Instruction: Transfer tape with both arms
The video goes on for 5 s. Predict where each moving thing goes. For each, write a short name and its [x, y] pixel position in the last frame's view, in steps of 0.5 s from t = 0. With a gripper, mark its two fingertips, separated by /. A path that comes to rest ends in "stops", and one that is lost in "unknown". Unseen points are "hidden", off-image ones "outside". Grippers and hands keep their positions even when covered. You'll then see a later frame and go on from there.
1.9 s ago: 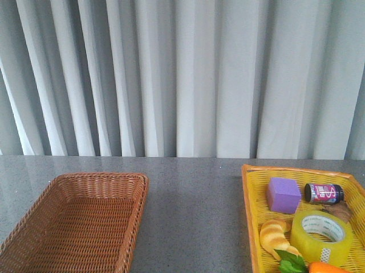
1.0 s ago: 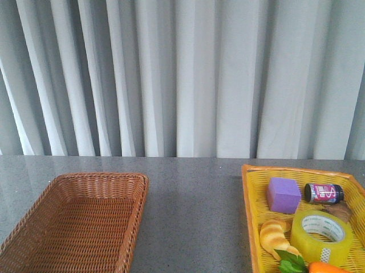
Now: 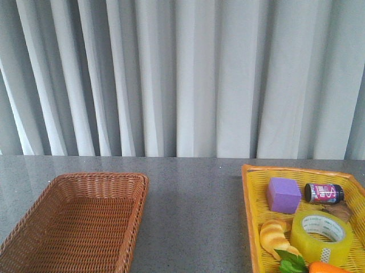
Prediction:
yellow tape roll: [322, 238] [322, 238] [322, 238] [322, 238] [322, 238] [322, 238] [322, 238] [322, 238] [322, 238] [322, 238] [321, 227]
robot's left gripper: outside outside outside outside outside outside outside/[7, 130] outside/[8, 133] stops
robot's right gripper: outside outside outside outside outside outside [356, 206]/outside [340, 185]/outside [341, 227]/outside [340, 233]/[356, 234] [339, 221]/[349, 221]

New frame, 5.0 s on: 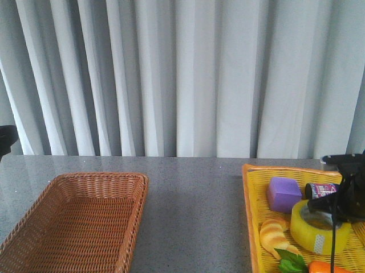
yellow tape roll: [321, 227] [256, 178] [190, 216] [191, 226] [191, 235] [192, 239] [192, 239] [192, 239] [193, 240] [195, 241] [172, 212]
robot's left gripper: outside/[9, 135] outside/[9, 135] outside/[9, 138] outside/[10, 141] outside/[21, 140] [47, 115]/[77, 115] [141, 142]/[165, 147] [170, 198]/[190, 208] [177, 214]/[197, 224] [177, 226]/[195, 235] [185, 215]/[192, 219]
robot's right gripper: [339, 220]/[349, 220] [257, 147]/[265, 145] [201, 211]/[207, 207] [200, 222]/[214, 215] [207, 163]/[229, 156] [320, 81]/[323, 80] outside stops

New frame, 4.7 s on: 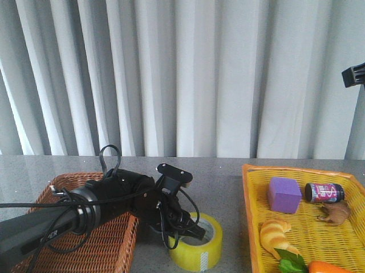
yellow tape roll: [196, 242] [157, 193] [118, 144] [97, 206] [95, 227] stops
robot's left gripper: [181, 228]/[189, 232] [181, 187]/[189, 191] [99, 131]/[108, 133] [71, 201]/[80, 202] [77, 217]/[85, 219] [77, 219]/[85, 222] [55, 214]/[84, 222] [59, 164]/[88, 168] [23, 90]/[25, 90] outside outside

